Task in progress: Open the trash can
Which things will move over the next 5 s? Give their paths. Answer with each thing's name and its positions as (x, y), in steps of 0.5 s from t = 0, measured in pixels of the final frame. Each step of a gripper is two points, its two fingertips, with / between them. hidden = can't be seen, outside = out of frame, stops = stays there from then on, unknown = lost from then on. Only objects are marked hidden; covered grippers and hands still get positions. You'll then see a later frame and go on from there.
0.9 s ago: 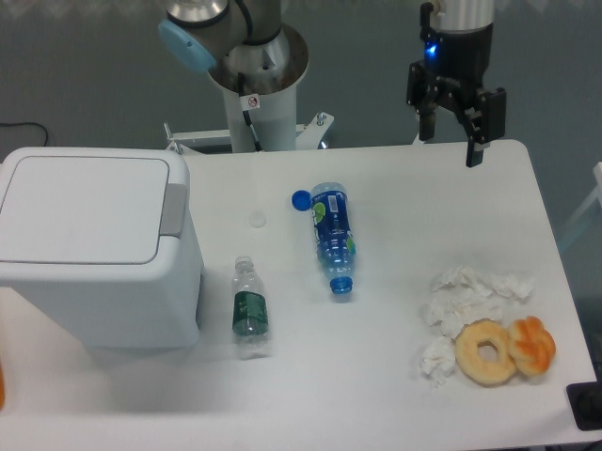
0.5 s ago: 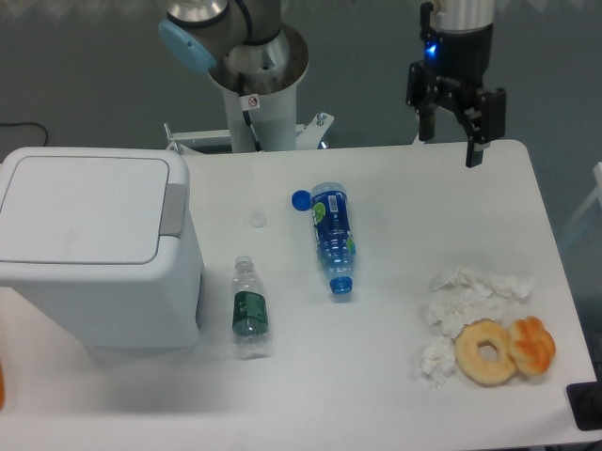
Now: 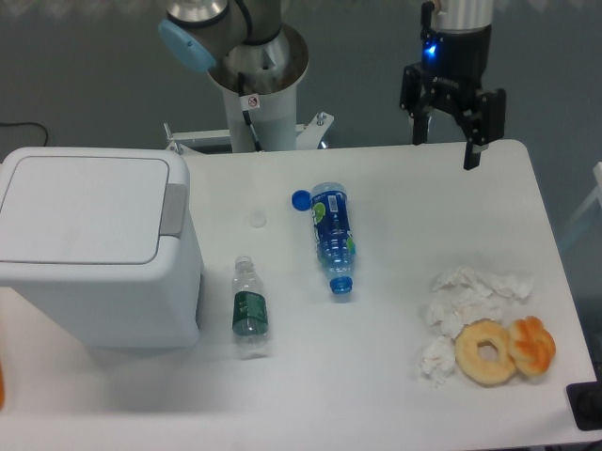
gripper: (468, 168)/(419, 145) (465, 169)/(411, 148) (443, 185)/(384, 166) (425, 194)/(358, 178) (399, 198)/(327, 181) (325, 225)/(254, 199) (292, 240)/(223, 212) (265, 241)/(200, 212) (241, 241)/(178, 210) stops

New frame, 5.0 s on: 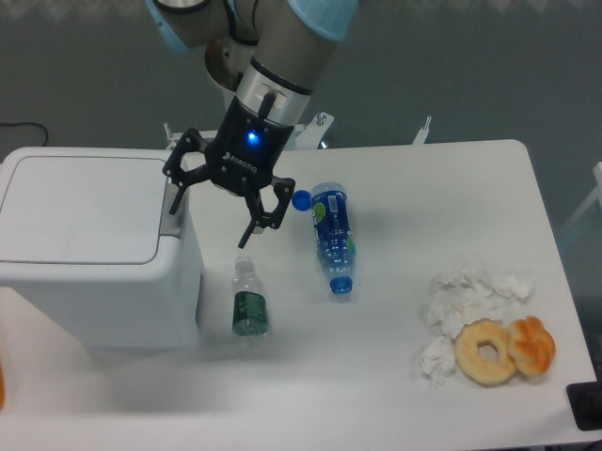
white trash can lid: (82, 210) (82, 210) (82, 210) (82, 210) (82, 210) (82, 210) (82, 210) (48, 192) (15, 174) (6, 184) (6, 185)
gripper: (239, 244)/(176, 213) (239, 244)/(177, 213) (239, 244)/(177, 213) (240, 245)/(178, 214) (240, 246)/(178, 215) (240, 246)/(179, 216) (240, 247)/(179, 216) (241, 248)/(180, 217) (243, 248)/(181, 218) (247, 245)/(185, 215) (298, 239)/(231, 212)

